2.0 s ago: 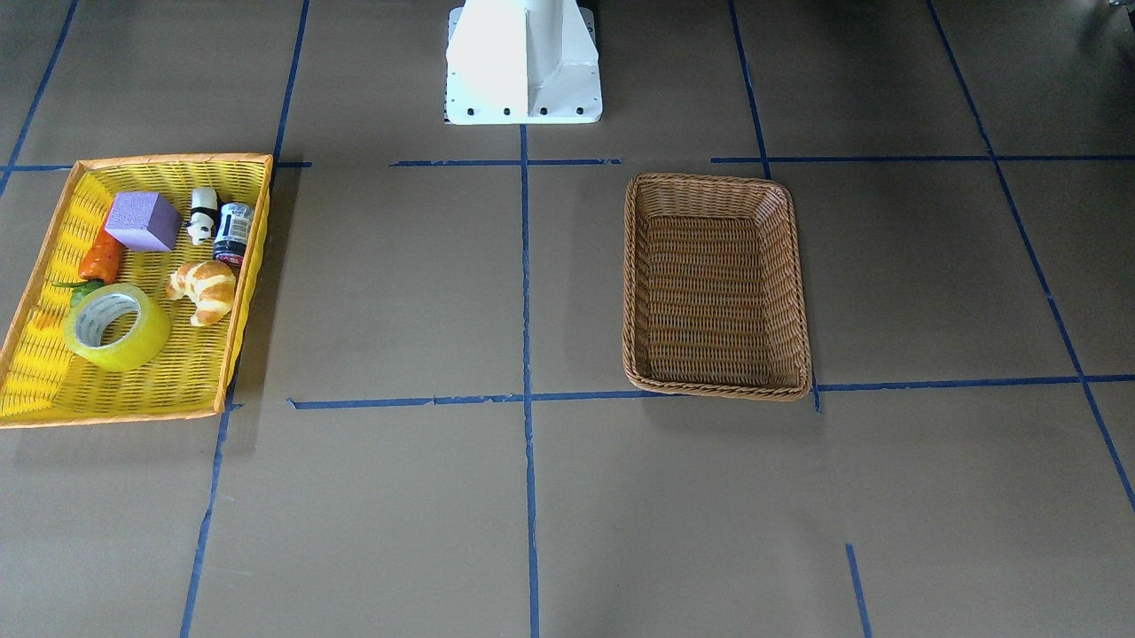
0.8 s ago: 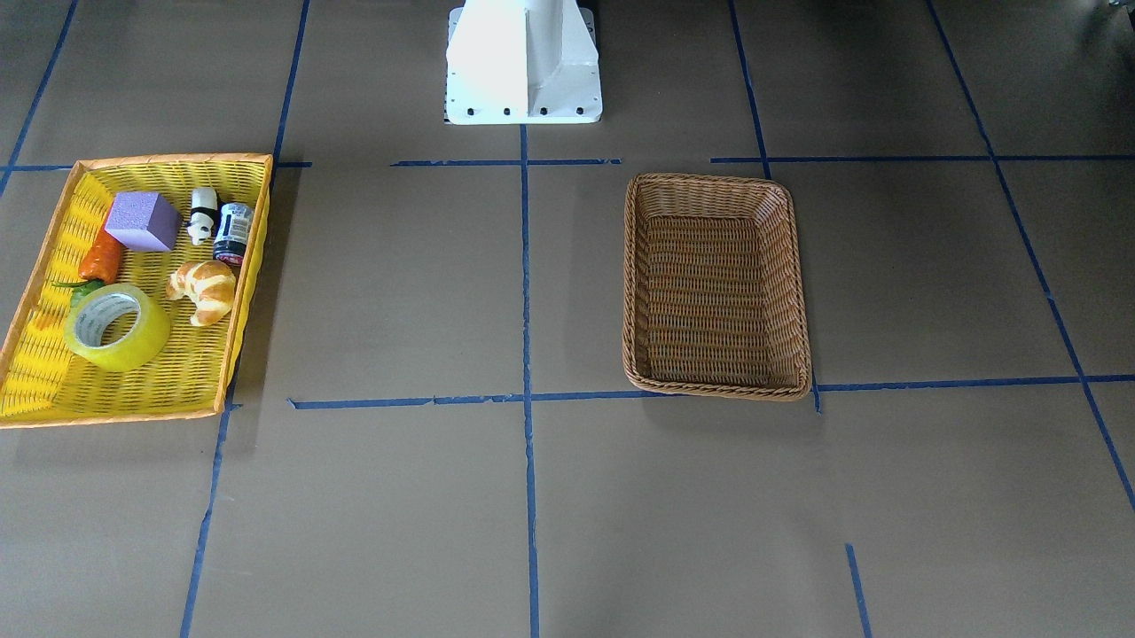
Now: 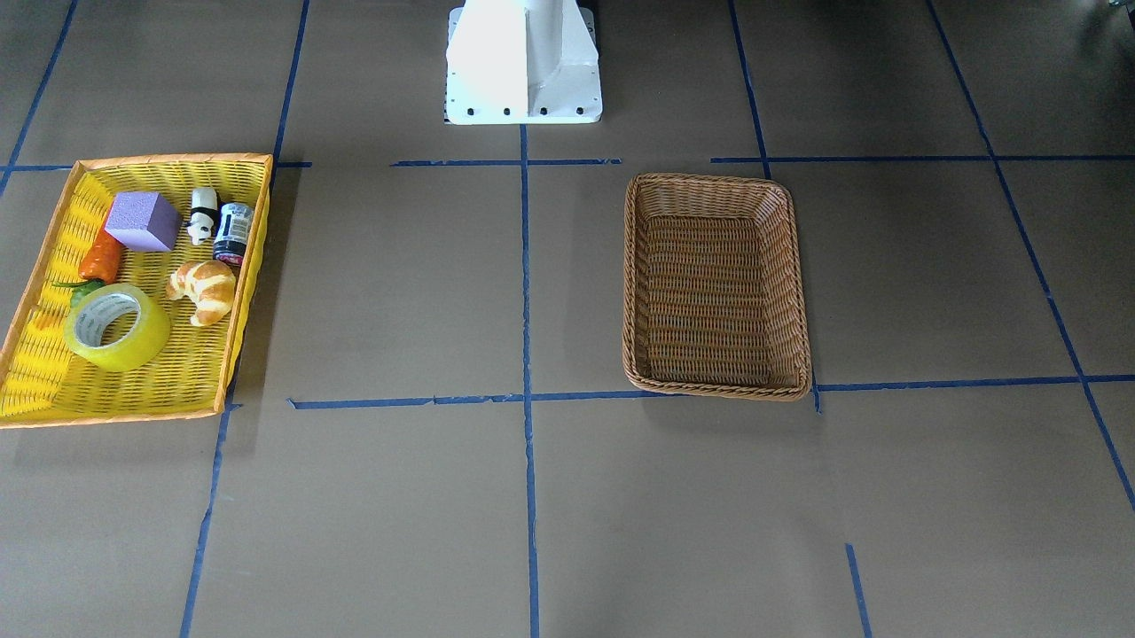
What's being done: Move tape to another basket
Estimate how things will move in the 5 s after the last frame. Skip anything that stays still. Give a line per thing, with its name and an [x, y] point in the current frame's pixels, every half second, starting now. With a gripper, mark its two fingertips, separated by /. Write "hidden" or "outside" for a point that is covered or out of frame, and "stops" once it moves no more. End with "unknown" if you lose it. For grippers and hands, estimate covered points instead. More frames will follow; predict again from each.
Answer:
robot's right gripper: outside outside outside outside outside [56, 307]/outside [98, 326]/[33, 340] [109, 327]/[53, 339] [112, 326]/[55, 339] [103, 330]/[68, 337] [90, 331]/[76, 334]

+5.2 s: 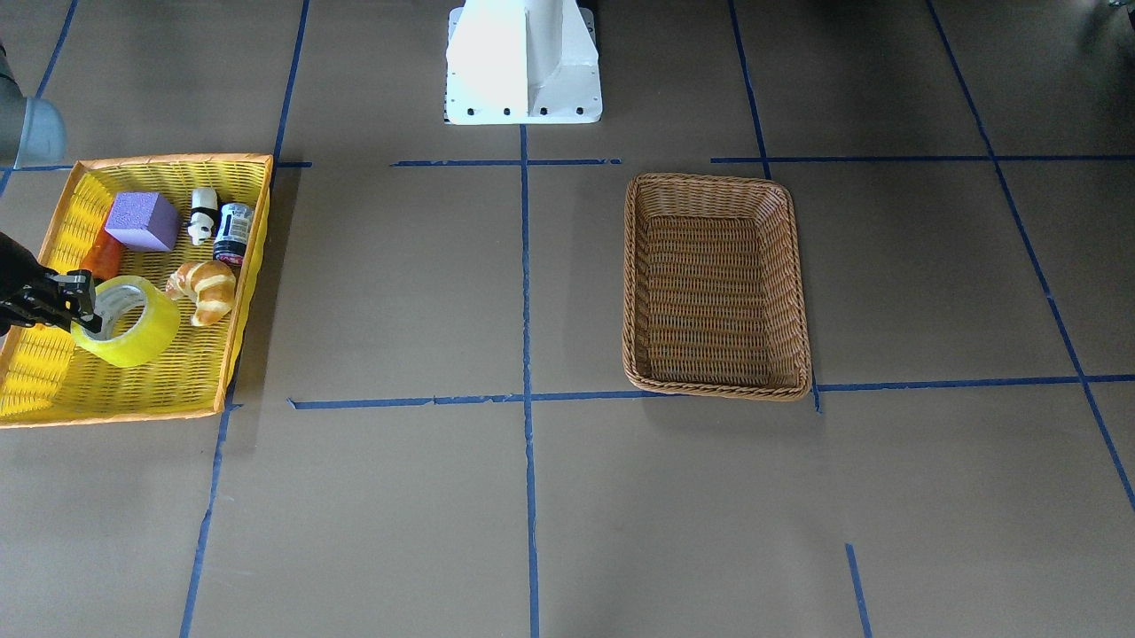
yellow tape roll: [128, 321] [182, 277] [235, 233] [327, 178] [462, 109] [500, 71] [508, 41] [516, 16] [522, 9] [528, 2] [538, 0]
robot's left gripper: outside outside [1044, 230]/[1002, 202] [857, 220]/[805, 188] [719, 194]/[666, 157] [631, 108]/[602, 47] outside outside outside outside outside
robot's right gripper: [94, 326]/[80, 329] [148, 282]/[135, 286] [227, 223]/[217, 227] [351, 173]/[342, 178] [462, 126]/[455, 133] [480, 71]/[476, 80] [495, 39]/[492, 49] [505, 23]/[502, 34] [512, 10]/[509, 21] [517, 3]/[515, 14] outside/[516, 15]

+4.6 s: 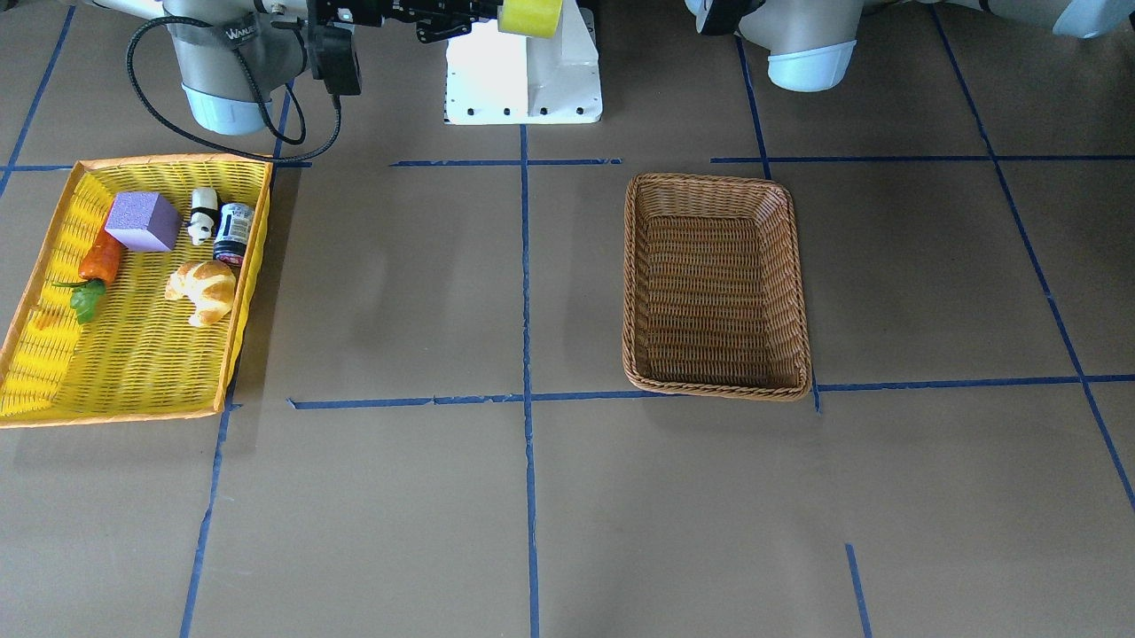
yellow tape roll: [530, 0] [541, 0] [563, 14] [605, 76] [653, 155] [701, 233] [716, 265] [712, 271] stops
robot's left gripper: outside outside outside [576, 62]/[575, 61] [616, 217]/[616, 217] [680, 265]/[679, 265] [681, 271]/[681, 271] [680, 277]/[678, 278] [729, 276]/[678, 278] [931, 258]/[860, 249] outside/[1133, 232]
robot's right gripper: [519, 1]/[516, 12] outside/[511, 21] outside/[483, 40] [408, 62]/[399, 104] [294, 153]/[281, 178] [243, 220]/[213, 236] [239, 230]/[206, 244] [246, 236]/[212, 249] [227, 235]/[192, 247] [72, 254]/[20, 269] outside

